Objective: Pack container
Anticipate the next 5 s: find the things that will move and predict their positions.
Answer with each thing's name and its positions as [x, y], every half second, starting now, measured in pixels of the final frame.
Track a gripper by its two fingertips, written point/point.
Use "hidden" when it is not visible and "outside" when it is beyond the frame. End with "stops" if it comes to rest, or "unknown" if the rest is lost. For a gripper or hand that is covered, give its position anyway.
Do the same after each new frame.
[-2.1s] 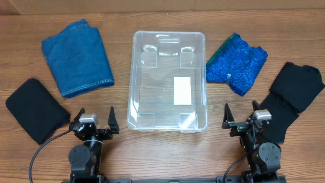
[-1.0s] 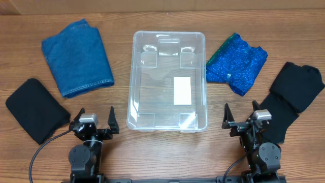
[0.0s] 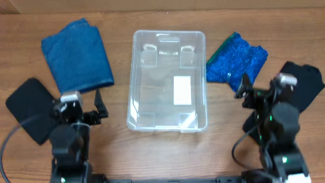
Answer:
blue sequined garment: [236, 64] [236, 64] [234, 63] [207, 44] [162, 74] [167, 76] stops
folded black garment: [297, 86] [297, 86] [297, 86] [297, 86] [297, 86] [281, 84] [239, 78] [198, 72] [174, 86] [166, 103] [166, 103]
robot's left gripper: [66, 92]/[96, 87] [71, 72]/[101, 68] stops
robot's right gripper: [245, 73]/[275, 78] [245, 63]/[264, 73] [246, 70]/[247, 70] [180, 50]/[181, 49] [178, 47]/[203, 42] [322, 80]/outside [299, 92]/[300, 93] [232, 39]/[232, 39] [166, 105]/[167, 99] [260, 44]/[288, 58] [278, 115]/[291, 137]

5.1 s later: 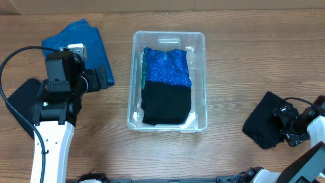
folded black garment: [270, 120] [266, 115] [210, 48] [176, 93] [162, 110] stops
folded black garment: [37, 110] [37, 110] [37, 110] [37, 110] [37, 110] [37, 110] [37, 110] [40, 77] [71, 63] [122, 62] [173, 61]
robot's left gripper: [73, 73]/[103, 69] [74, 74]/[103, 70] [74, 74]/[103, 70] [74, 74]/[103, 70] [74, 75]/[104, 71] [5, 129]/[19, 102] [25, 129]/[35, 109] [36, 100]/[36, 99] [149, 39]/[150, 39] [181, 64]/[183, 64] [187, 61]/[188, 60]
robot's right gripper: [274, 115]/[287, 136] [271, 119]/[271, 120] [208, 54]/[209, 54] [167, 113]/[167, 112] [170, 89]/[185, 72] [237, 55]/[265, 57] [231, 59]/[258, 61] stops

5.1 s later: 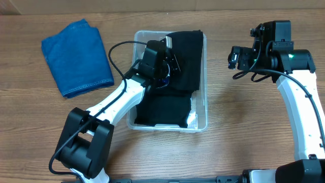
folded blue jeans: [78, 59] [78, 59] [78, 59] [78, 59] [78, 59] [78, 59] [78, 59] [87, 56] [136, 46] [167, 57] [180, 67]
robot's left gripper: [186, 61]/[187, 61] [167, 67]/[186, 58] [191, 55]/[191, 55] [188, 72]/[188, 72] [175, 46]/[193, 50] [41, 72]/[61, 56] [46, 79]/[59, 63] [74, 64]/[74, 63] [108, 24]/[109, 24] [185, 61]/[186, 61] [187, 59]/[188, 59]
robot's right gripper: [230, 60]/[257, 62] [230, 60]/[257, 62] [230, 60]/[257, 62] [230, 61]/[256, 63] [230, 61]/[257, 63] [289, 66]/[313, 82] [290, 65]/[313, 83] [287, 66]/[309, 83] stops

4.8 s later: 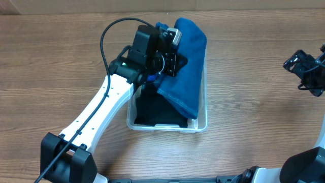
folded blue jeans: [180, 66] [178, 69] [173, 76] [169, 80] stops
robot's left gripper: [185, 58]/[186, 59] [180, 68]/[181, 68] [141, 63]/[158, 62] [165, 30]/[165, 30] [178, 63]/[178, 63] [158, 51]/[166, 60] [156, 94]/[165, 94] [101, 54]/[128, 45] [64, 71]/[89, 57] [69, 102]/[95, 90] [74, 106]/[99, 95]
robot's right gripper: [286, 65]/[307, 82] [286, 64]/[308, 81] [286, 64]/[308, 81] [286, 64]/[308, 81] [286, 64]/[308, 80] [286, 64]/[308, 80] [286, 64]/[308, 80] [250, 54]/[276, 61] [230, 55]/[257, 58] [236, 97]/[264, 101] [234, 99]/[261, 103]

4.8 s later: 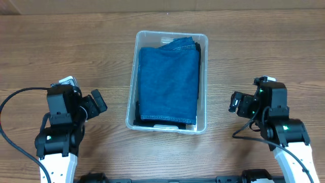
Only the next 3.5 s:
robot's left gripper: [73, 106]/[98, 94] [78, 109]/[102, 97] [81, 112]/[104, 101] [81, 112]/[104, 101] [78, 113]/[102, 103] [78, 112]/[103, 106] stops
robot's right gripper: [234, 99]/[261, 103] [240, 103]/[267, 106] [237, 102]/[265, 102] stops

